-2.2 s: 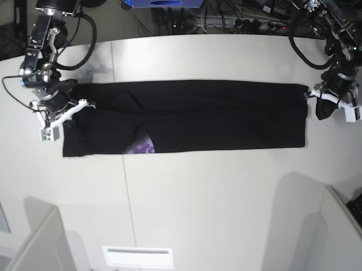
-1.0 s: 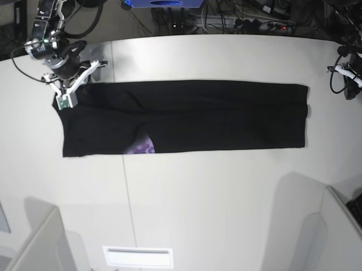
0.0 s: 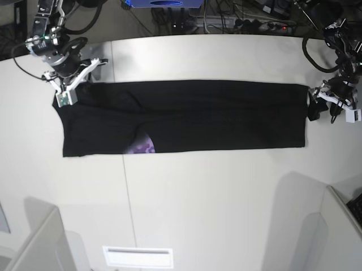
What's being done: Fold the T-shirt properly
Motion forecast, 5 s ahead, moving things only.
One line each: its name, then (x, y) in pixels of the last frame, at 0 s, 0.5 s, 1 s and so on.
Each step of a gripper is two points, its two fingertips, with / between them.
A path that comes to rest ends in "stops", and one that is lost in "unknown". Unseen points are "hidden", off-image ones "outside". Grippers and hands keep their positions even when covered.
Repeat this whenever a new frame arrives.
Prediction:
black T-shirt with sun print: (183, 117) (183, 117) (183, 117) (188, 116) (198, 115) (194, 114) (180, 115) (172, 115) (169, 115) stops
robot's left gripper: (331, 118)/(312, 122) (311, 123)/(293, 125) (304, 124)/(290, 126) (294, 122)/(293, 122) (314, 123)/(313, 123) (306, 121)/(304, 121) (256, 124)/(254, 124) (228, 126)/(226, 126) (209, 124)/(208, 123) (200, 131)/(198, 131) (190, 125)/(188, 125)

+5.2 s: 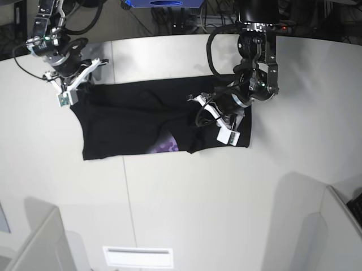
black T-shirt with sun print: (166, 115) (166, 115) (166, 115) (166, 115) (166, 115) (166, 115) (166, 115) (166, 115) (167, 115) (172, 116) (182, 117)
robot's left gripper: (191, 126)/(189, 125) (190, 125)/(188, 125) (194, 127)/(183, 125) (178, 132)/(161, 128) (269, 125)/(269, 125) (312, 97)/(312, 97) (312, 102)/(312, 102) (287, 109)/(287, 109) (264, 115)/(263, 115) (249, 119)/(249, 119) (259, 116)/(259, 116)
robot's right gripper: (91, 95)/(91, 95) (91, 95)/(91, 95) (91, 95)/(91, 95) (91, 95)/(91, 95) (80, 127)/(76, 127) (98, 145)/(76, 142) (96, 131)/(80, 125) (109, 129)/(92, 125) (103, 127)/(101, 126) (112, 130)/(110, 130) (139, 141)/(137, 141)

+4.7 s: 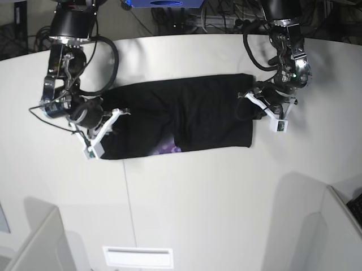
black T-shirt with sun print: (175, 116) (188, 117) (196, 117) (199, 117) (202, 117) (206, 116) (211, 114) (217, 113) stops
robot's left gripper: (251, 119)/(251, 119) (257, 116)/(256, 116) (270, 115)/(270, 115) (263, 113)/(263, 113) (248, 114)/(248, 114) (248, 113)/(248, 113) (249, 109)/(249, 109) (271, 100)/(271, 100) (290, 89)/(290, 89) (321, 77)/(321, 77) (322, 75)/(322, 75)
robot's right gripper: (121, 135)/(119, 135) (152, 138)/(150, 139) (176, 135)/(174, 136) (180, 135)/(177, 137) (186, 136)/(184, 137) (204, 134)/(202, 135) (221, 124)/(219, 126) (237, 117)/(235, 118) (236, 122)/(234, 123) (252, 113)/(250, 114) (249, 117)/(247, 119)

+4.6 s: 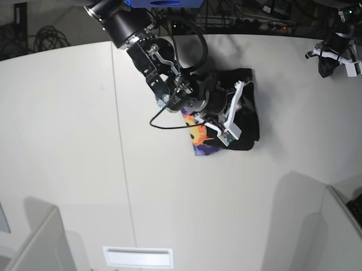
black T-shirt with sun print: (219, 112) (219, 112) (219, 112) (219, 112) (220, 112) (221, 112) (222, 112) (223, 112) (226, 111) stops
robot's left gripper: (323, 77)/(322, 77) (322, 75)/(322, 75) (322, 75)/(322, 75) (322, 75)/(322, 75) (322, 75)/(322, 75) (322, 75)/(322, 75) (322, 79)/(322, 79) (322, 76)/(322, 76) (322, 76)/(322, 76) (313, 89)/(313, 89) (312, 102)/(302, 105)
robot's right gripper: (251, 114)/(249, 115) (249, 117)/(247, 118) (244, 116)/(242, 117) (245, 118)/(242, 119) (271, 114)/(255, 123) (261, 138)/(245, 148) (224, 143)/(224, 143) (252, 125)/(252, 125) (241, 132)/(241, 132) (237, 93)/(237, 93) (198, 114)/(198, 114)

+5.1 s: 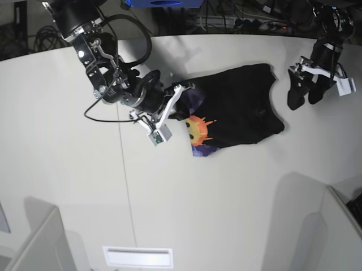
black T-shirt with sun print: (228, 109) (228, 109) (228, 108) (228, 108) (229, 106) (229, 105) (225, 104) (216, 104) (210, 102) (201, 99) (191, 97)
robot's left gripper: (310, 104)/(292, 108) (273, 104)/(257, 113) (262, 105)/(248, 111) (256, 103)/(254, 104) (256, 100)/(254, 101) (255, 103)/(252, 103) (248, 109)/(245, 108) (236, 118)/(234, 116) (229, 125)/(227, 122) (212, 127)/(211, 123) (189, 117)/(189, 113)
robot's right gripper: (188, 120)/(188, 120) (168, 111)/(168, 111) (169, 112)/(169, 112) (161, 117)/(161, 117) (111, 121)/(111, 121) (92, 115)/(92, 115) (80, 106)/(80, 106) (80, 98)/(80, 98) (81, 95)/(81, 95) (75, 87)/(75, 87) (79, 80)/(79, 80)

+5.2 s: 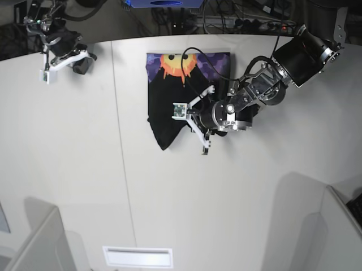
robot's left gripper: (188, 119)/(189, 115) (182, 114)/(182, 110) (182, 117)/(182, 110) (173, 148)/(175, 127) (202, 195)/(192, 174) (261, 157)/(261, 157) (279, 112)/(279, 111) (275, 46)/(275, 46) outside outside (247, 5)/(247, 5)
robot's right gripper: (81, 76)/(81, 76) (81, 76)/(81, 76) (81, 77)/(81, 77) (82, 78)/(82, 78) (76, 83)/(76, 83) (66, 80)/(66, 80) (69, 54)/(69, 54) (65, 15)/(65, 15) outside outside (133, 8)/(133, 8)

